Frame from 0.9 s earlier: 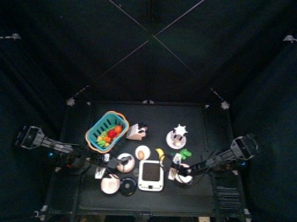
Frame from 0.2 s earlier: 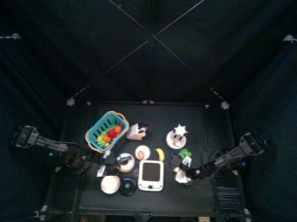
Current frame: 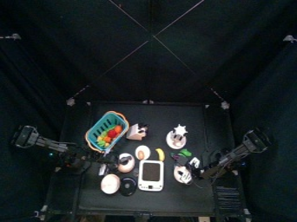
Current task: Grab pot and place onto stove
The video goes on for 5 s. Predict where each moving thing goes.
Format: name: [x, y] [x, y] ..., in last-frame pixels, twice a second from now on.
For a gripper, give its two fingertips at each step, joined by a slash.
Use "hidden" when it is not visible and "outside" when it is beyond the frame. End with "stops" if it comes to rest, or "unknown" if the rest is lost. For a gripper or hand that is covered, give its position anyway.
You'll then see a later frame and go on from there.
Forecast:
small pale pink pot: [183, 173] [183, 173] [183, 173] [180, 174] [170, 170] [161, 168] [155, 169] [152, 171] stops
robot's left gripper: [122, 163]/[119, 174] [124, 158]/[122, 169] [125, 155]/[124, 166] stops
robot's right gripper: [178, 173]/[183, 164] [186, 173]/[192, 165] [185, 172]/[190, 165] [183, 167]/[184, 165] [173, 162]/[175, 160] [164, 162]/[166, 160] [159, 162]/[160, 160] [155, 164]/[156, 162] [154, 168]/[156, 165] [154, 166]/[156, 162] [152, 167]/[156, 162]

